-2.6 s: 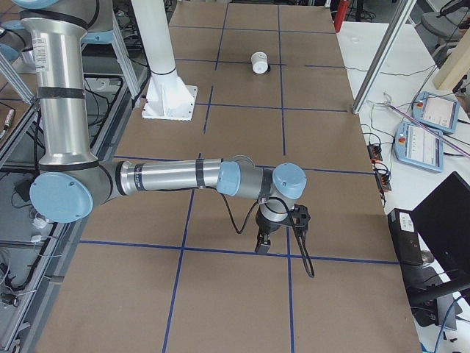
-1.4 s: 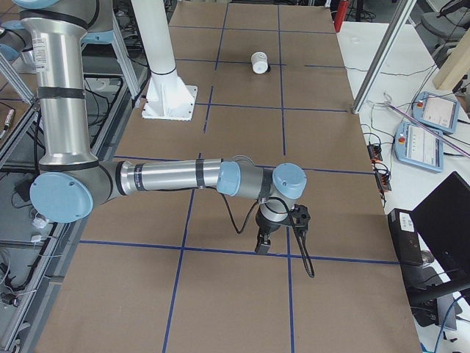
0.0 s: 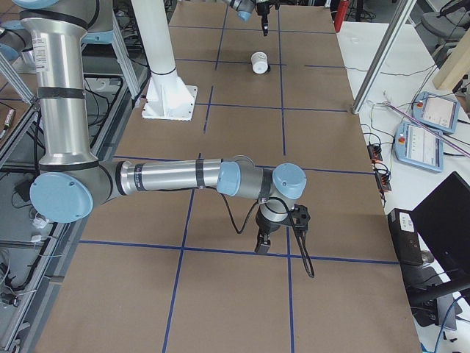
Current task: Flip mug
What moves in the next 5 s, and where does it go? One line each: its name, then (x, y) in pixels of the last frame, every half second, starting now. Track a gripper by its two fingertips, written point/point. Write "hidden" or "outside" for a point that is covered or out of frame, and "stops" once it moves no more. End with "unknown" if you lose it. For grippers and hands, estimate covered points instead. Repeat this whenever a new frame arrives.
robot's left gripper: (261, 40)/(262, 37) (258, 46)/(260, 41) (255, 50)/(257, 43) (255, 53)/(256, 45) (254, 58)/(255, 50) (256, 61)/(258, 53) (256, 63)/(258, 56) (257, 62)/(258, 59) stops

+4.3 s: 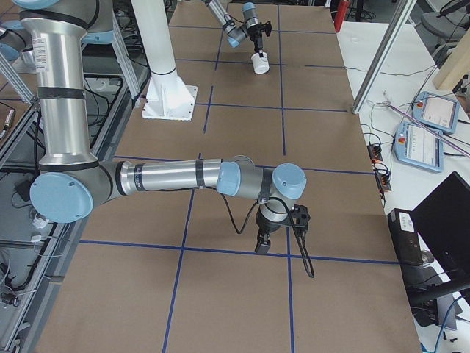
white mug with black handle: (261, 63) (262, 64) (262, 65) (264, 66) (266, 69) (264, 77) (262, 86) (258, 93) (255, 98) stops
robot's left gripper: (257, 61)/(258, 60) (258, 61)/(258, 60) (259, 63)/(260, 63) (262, 66)/(263, 65) (267, 70)/(267, 70) (262, 78)/(262, 78) (257, 94)/(257, 95) (252, 100)/(252, 101) (250, 102)/(250, 103) (250, 101)/(248, 105) (250, 89)/(244, 99)

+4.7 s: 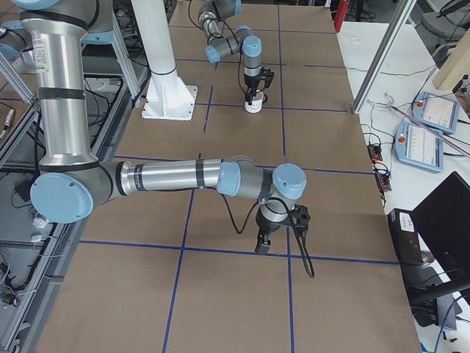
robot's left gripper: (251, 98)/(247, 106) (249, 84)/(242, 93) (252, 69)/(245, 77) (268, 49)/(264, 55) (283, 29)/(278, 35) (284, 19)/(280, 26) (283, 9)/(280, 16) outside/(278, 7) outside/(266, 2) outside/(261, 3) outside/(261, 2)

